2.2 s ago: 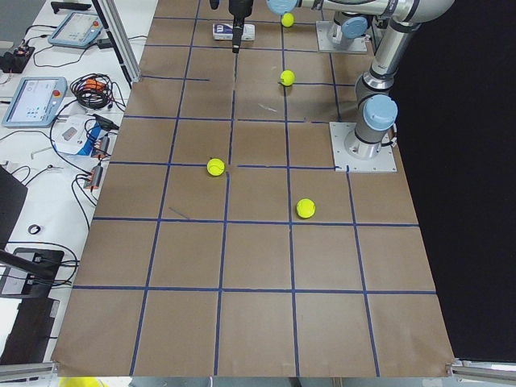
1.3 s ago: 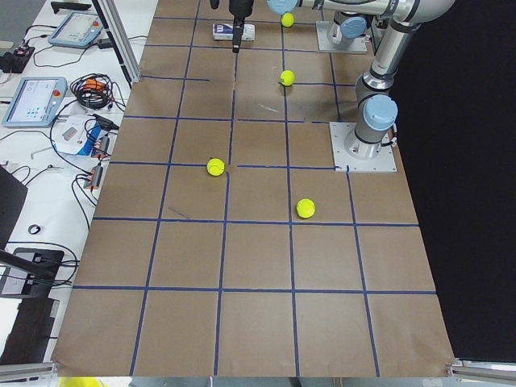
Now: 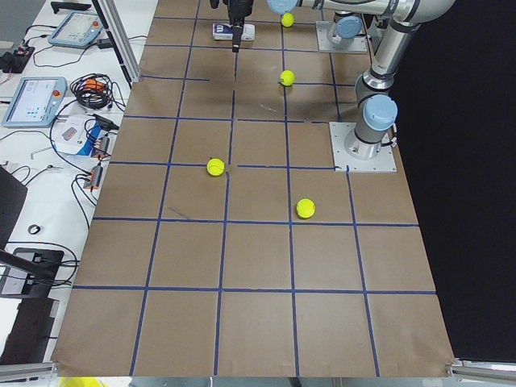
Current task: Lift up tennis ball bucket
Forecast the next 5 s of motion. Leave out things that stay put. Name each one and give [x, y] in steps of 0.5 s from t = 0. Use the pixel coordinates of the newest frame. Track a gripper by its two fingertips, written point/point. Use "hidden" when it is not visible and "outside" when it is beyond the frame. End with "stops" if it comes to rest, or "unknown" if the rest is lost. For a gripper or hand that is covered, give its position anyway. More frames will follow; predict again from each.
white and blue tennis ball can: [234, 32] [234, 32] [232, 32] [226, 33] [219, 33] [213, 39] [206, 60] [206, 67] [206, 73] [206, 77] [206, 77]
robot's left gripper: [236, 53]/[237, 37] [236, 53]/[238, 37] [236, 53]/[238, 37] [236, 53]/[238, 37] [236, 53]/[238, 37] [236, 53]/[238, 37] [236, 53]/[238, 37] [236, 53]/[238, 37] [236, 53]/[238, 38] [237, 55]/[239, 39] [229, 71]/[230, 54]
robot's right gripper: [233, 31]/[232, 20] [233, 35]/[232, 25] [233, 39]/[232, 30] [232, 38]/[231, 32] [225, 35]/[223, 29] [218, 43]/[209, 37] [213, 63]/[202, 60] [213, 69]/[201, 68] [215, 73]/[201, 72] [217, 72]/[198, 71] [211, 57]/[192, 53]

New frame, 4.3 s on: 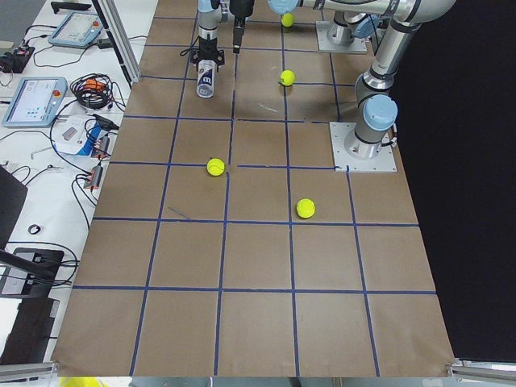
white and blue tennis ball can: [206, 77] [206, 77] [206, 77] [206, 77] [206, 77] [206, 77] [206, 77] [206, 77] [206, 76] [204, 69] [202, 62]
robot's left gripper: [236, 53]/[238, 38] [232, 64]/[234, 48] [216, 83]/[216, 64] [200, 96]/[199, 76] [197, 99]/[195, 79] [203, 92]/[201, 72] [208, 92]/[206, 72] [209, 92]/[206, 74] [206, 75]/[205, 71] [205, 46]/[205, 45] [203, 40]/[203, 39]
robot's right gripper: [217, 72]/[198, 71] [214, 65]/[195, 63] [207, 31]/[189, 22] [225, 2]/outside outside outside outside outside outside outside outside

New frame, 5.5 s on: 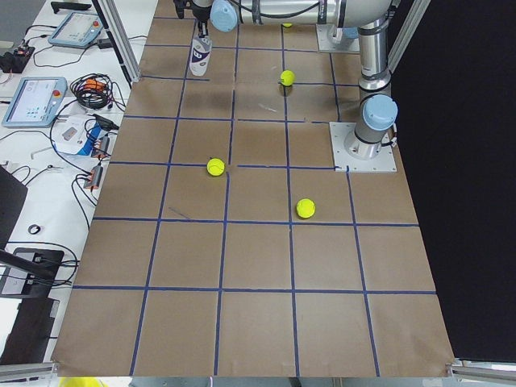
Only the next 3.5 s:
white and blue tennis ball can: [200, 56] [202, 68] [204, 77] [206, 81] stops
robot's left gripper: [205, 41]/[205, 40] [209, 50]/[210, 49] [208, 56]/[208, 56] [208, 58]/[211, 55] [203, 55]/[213, 47] [215, 51]/[224, 41] [235, 60]/[240, 48] [240, 62]/[242, 48]

